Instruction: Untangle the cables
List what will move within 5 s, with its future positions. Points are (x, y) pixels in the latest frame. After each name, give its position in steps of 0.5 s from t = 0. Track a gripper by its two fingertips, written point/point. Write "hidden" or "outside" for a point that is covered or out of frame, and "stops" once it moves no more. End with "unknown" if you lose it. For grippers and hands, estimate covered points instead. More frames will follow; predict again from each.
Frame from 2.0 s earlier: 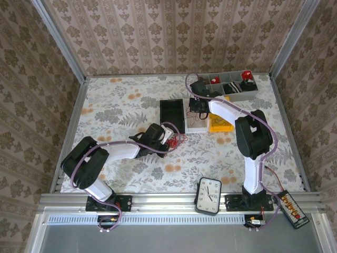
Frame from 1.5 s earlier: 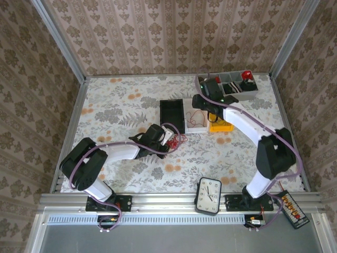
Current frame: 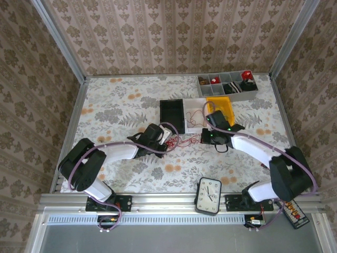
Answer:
red cable: (186, 141) (200, 142) (220, 139) (242, 134) (251, 128) (232, 108) (203, 96) (194, 108) (199, 112) (194, 115) (190, 118)
red cable: (184, 142) (203, 144) hidden hidden hidden hidden hidden hidden (282, 167) stops
red cable: (171, 143) (171, 142) (165, 139) (158, 135) (158, 138) (166, 145) stops
white cable: hidden hidden hidden hidden (153, 135) hidden (160, 148) stops
white cable: hidden hidden hidden hidden (155, 135) hidden (161, 147) stops
robot's left gripper: (164, 147)/(165, 147) (162, 145)/(162, 146) (158, 143)/(158, 144) (151, 140)/(151, 141) (149, 142)/(150, 142) (157, 136)/(168, 143) (144, 134)/(157, 136) (137, 133)/(150, 134) stops
robot's right gripper: (204, 137)/(204, 137) (237, 144)/(238, 144) (261, 149)/(261, 149) (273, 153)/(273, 153) (270, 150)/(270, 150) (251, 107)/(251, 107) (224, 95)/(224, 95) (220, 106)/(220, 106) (228, 99)/(228, 99) (206, 99)/(206, 99) (195, 112)/(195, 112)

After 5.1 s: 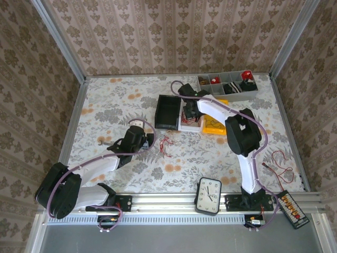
red cable: (282, 167) (282, 167) (282, 167) hidden hidden (276, 159) (254, 134) (202, 98) (189, 112) (188, 114) (188, 115)
robot's left gripper: (137, 135)/(150, 135) (138, 136)/(151, 136) (141, 134)/(155, 136) (143, 132)/(157, 135) (145, 132)/(158, 135) (144, 130)/(157, 133) (143, 130)/(156, 132) (139, 132)/(152, 131) stops
robot's right gripper: (195, 114)/(195, 114) (192, 114)/(193, 114) (191, 106)/(202, 105) (262, 138)/(274, 150) (269, 164)/(277, 177) (281, 168)/(284, 173) (265, 130)/(265, 130) (207, 100)/(208, 100) (195, 107)/(195, 107) (189, 108)/(189, 108) (185, 103)/(193, 107)

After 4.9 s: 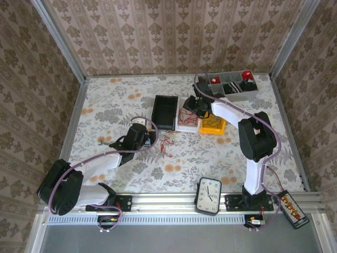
red cable: (165, 146) (165, 146) (165, 146) (163, 144) (163, 144) (165, 144) (171, 143) (179, 141) (180, 141) (183, 143) (185, 145)
white cable: (160, 148) (160, 148) (160, 148) (157, 146) (157, 146) (158, 145) (164, 143) (170, 141) (171, 141) (174, 141) (177, 141)
white cable: (161, 147) (161, 147) (161, 147) (158, 146) (158, 146) (160, 145) (165, 143) (172, 141) (172, 141) (176, 141) (179, 141)
robot's left gripper: (139, 132)/(152, 133) (134, 133)/(148, 132) (124, 137)/(138, 134) (125, 138)/(138, 135) (128, 137)/(141, 134) (128, 137)/(141, 134) (133, 136)/(146, 135) (139, 136)/(151, 137) (140, 135)/(153, 136) (156, 132)/(167, 136) (170, 131)/(178, 136)
robot's right gripper: (186, 107)/(192, 110) (169, 116)/(178, 116) (160, 148)/(167, 143) (158, 143)/(160, 142) (156, 147)/(161, 144) (159, 146)/(160, 145) (166, 144)/(166, 144) (172, 143)/(176, 141) (173, 145)/(175, 143) (179, 144)/(179, 144) (182, 144)/(182, 144)

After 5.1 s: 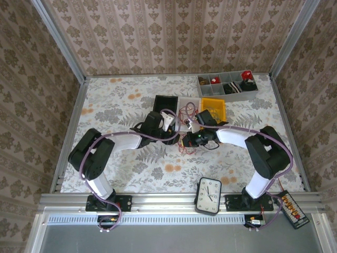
red cable: (185, 145) (187, 144) (204, 140) (206, 120) (194, 111) (189, 114) stops
white cable: (178, 141) (179, 141) (174, 141) (170, 143) (170, 143) (170, 144) (168, 147) (165, 146) (164, 143) (159, 141) (150, 139)
white cable: (180, 141) (180, 141) (176, 141) (172, 143) (172, 143) (172, 144) (170, 147) (174, 147) (183, 144) (196, 142) (215, 142)
robot's left gripper: (171, 132)/(179, 136) (176, 137)/(178, 138) (172, 140)/(172, 140) (165, 144)/(165, 144) (164, 138)/(169, 141) (162, 138)/(168, 142) (163, 143)/(166, 145) (162, 144)/(162, 144) (161, 143)/(161, 143) (151, 140)/(151, 140) (143, 137)/(143, 137)
robot's right gripper: (183, 144)/(183, 144) (185, 142)/(185, 142) (203, 137)/(203, 137) (209, 127)/(209, 127) (188, 104)/(194, 105) (176, 128)/(183, 127) (176, 144)/(184, 143) (170, 151)/(175, 149) (187, 146)/(187, 146) (214, 142)/(214, 142) (227, 144)/(227, 144)

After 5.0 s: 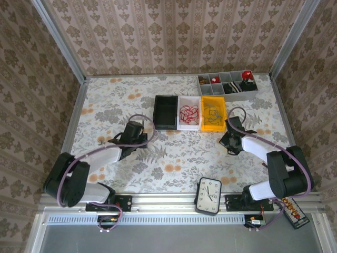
white cable: (150, 139) (152, 117) (158, 106) (164, 108) (166, 110) (165, 112) (165, 114) stops
white cable: (215, 142) (215, 142) (215, 141) (207, 130) (187, 108) (168, 106) (167, 113) stops
robot's left gripper: (143, 137)/(143, 137) (137, 108)/(137, 108) (151, 94)/(151, 94) (157, 100)/(165, 101) (130, 107)/(146, 102) (113, 124)/(129, 115) (108, 126)/(124, 117) (83, 129)/(101, 119) (83, 133)/(101, 127) (94, 120)/(113, 118) (97, 121)/(116, 119)
robot's right gripper: (227, 144)/(227, 144) (227, 143)/(227, 143) (225, 141)/(226, 141) (224, 136)/(224, 136) (200, 108)/(200, 108) (176, 99)/(176, 99) (170, 101)/(181, 102) (225, 108)/(245, 113) (232, 120)/(251, 123) (228, 117)/(246, 119) (227, 117)/(245, 118)

